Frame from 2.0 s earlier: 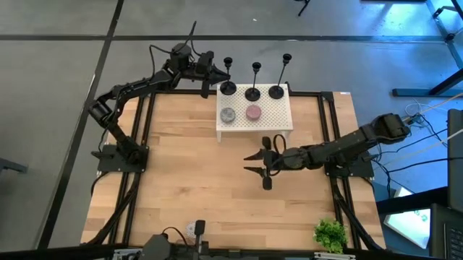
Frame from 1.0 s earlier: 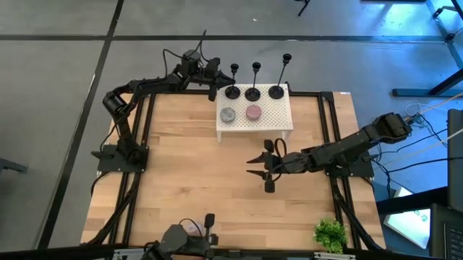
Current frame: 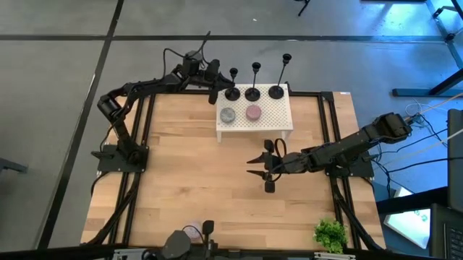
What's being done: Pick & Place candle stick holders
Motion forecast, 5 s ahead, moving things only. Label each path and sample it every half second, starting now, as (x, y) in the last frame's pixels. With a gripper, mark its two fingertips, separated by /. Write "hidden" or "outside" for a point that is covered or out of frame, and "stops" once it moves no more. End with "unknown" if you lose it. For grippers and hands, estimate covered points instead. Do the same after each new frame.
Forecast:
robot's left gripper: (235, 86)/(235, 87) (236, 89)/(236, 90) (235, 90)/(235, 90) (234, 91)/(234, 93) (230, 87)/(230, 92) (217, 112)/(216, 119) (205, 160)/(201, 168) (192, 202)/(189, 209) (192, 220)/(191, 227) (191, 246)/(191, 251) (187, 249)/(187, 255)
robot's right gripper: (247, 171)/(247, 163) (247, 171)/(247, 163) (247, 171)/(247, 164) (247, 171)/(247, 163) (247, 171)/(247, 163) (248, 179)/(248, 171) (251, 193)/(250, 185) (236, 209)/(235, 200) (235, 209)/(233, 200) (242, 224)/(239, 216) (255, 243)/(252, 234)

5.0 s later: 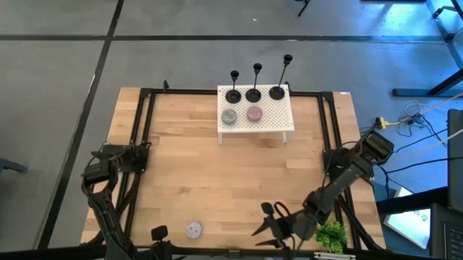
lavender patterned candle tin: (194, 230) (194, 230) (196, 229) (200, 225) (205, 219) (206, 217) (205, 218) (203, 218) (210, 215) (214, 212) (211, 208)
robot's left gripper: (187, 249)/(187, 255) (183, 235)/(187, 247) (190, 225)/(197, 240) (198, 218)/(205, 232) (205, 209)/(213, 222) (206, 205)/(215, 218) (210, 201)/(217, 212) (209, 207)/(215, 220) (223, 204)/(226, 217) (221, 205)/(222, 219) (214, 206)/(216, 220)
robot's right gripper: (255, 243)/(252, 234) (254, 253)/(250, 244) (257, 258)/(253, 249) (257, 258)/(253, 248) (258, 258)/(254, 249) (256, 258)/(253, 249) (256, 259)/(253, 250) (254, 254)/(252, 246) (241, 244)/(239, 238) (236, 236)/(232, 231) (223, 212)/(221, 206)

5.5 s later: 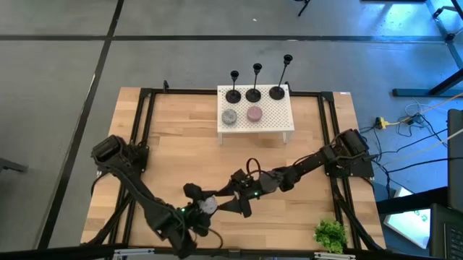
lavender patterned candle tin: (208, 204) (212, 204) (216, 203) (220, 202) (226, 200) (231, 198) (243, 182) (256, 164) (272, 143) (293, 116) (289, 115)
robot's left gripper: (217, 192)/(218, 205) (222, 191)/(223, 205) (226, 188)/(228, 202) (226, 189)/(228, 203) (212, 184)/(216, 201) (191, 176)/(199, 193) (186, 174)/(196, 191) (184, 153)/(195, 163) (186, 142)/(195, 152) (179, 146)/(186, 153) (187, 155)/(192, 162)
robot's right gripper: (218, 207)/(216, 195) (215, 209)/(214, 195) (216, 210)/(214, 197) (215, 206)/(214, 199) (216, 209)/(215, 203) (224, 208)/(222, 201) (246, 186)/(248, 177) (248, 182)/(251, 173) (269, 143)/(274, 137) (292, 112)/(297, 112) (284, 118)/(290, 118)

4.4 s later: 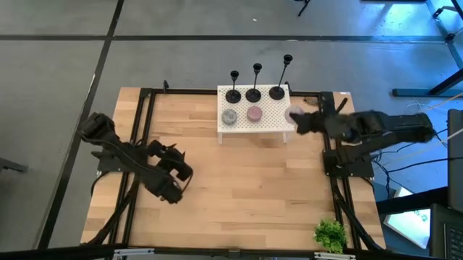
lavender patterned candle tin: (294, 116) (289, 116) (289, 112) (287, 119) (289, 117) (288, 117) (287, 117) stops
robot's left gripper: (176, 143)/(184, 150) (187, 153)/(192, 161) (187, 158)/(191, 165) stops
robot's right gripper: (291, 115)/(296, 114) (285, 117)/(290, 118) (285, 113)/(290, 113) (283, 119)/(287, 119) (286, 116)/(289, 119) (281, 115)/(285, 119) stops

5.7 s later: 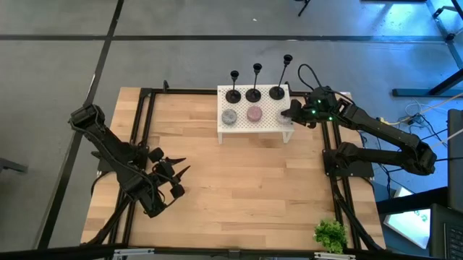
robot's right gripper: (281, 114)/(288, 119) (280, 114)/(288, 119) (280, 112)/(288, 116) (283, 104)/(291, 107) (288, 116)/(284, 111) (284, 146)/(281, 138) (284, 146)/(285, 145) (283, 141)/(283, 141) (282, 134)/(282, 134) (281, 130)/(281, 130) (277, 130)/(277, 130)

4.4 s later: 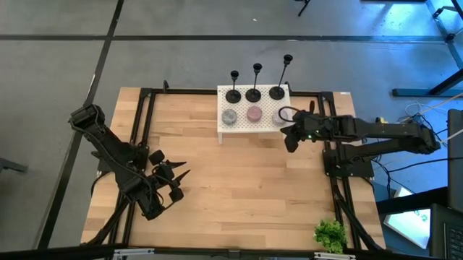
robot's left gripper: (187, 163)/(190, 170) (187, 163)/(190, 169) (187, 163)/(190, 169) (187, 163)/(190, 170) (187, 163)/(190, 170) (193, 166)/(196, 173) (218, 174)/(220, 179) (223, 182)/(223, 182) (225, 180)/(225, 180) stops
robot's right gripper: (281, 130)/(281, 130) (278, 131)/(278, 131) (279, 126)/(279, 126) (279, 123)/(279, 123) (269, 137)/(269, 137) (271, 157)/(271, 157) (273, 161)/(273, 161) (273, 161)/(273, 161) (276, 165)/(276, 165) (288, 150)/(288, 150) (291, 149)/(291, 149)

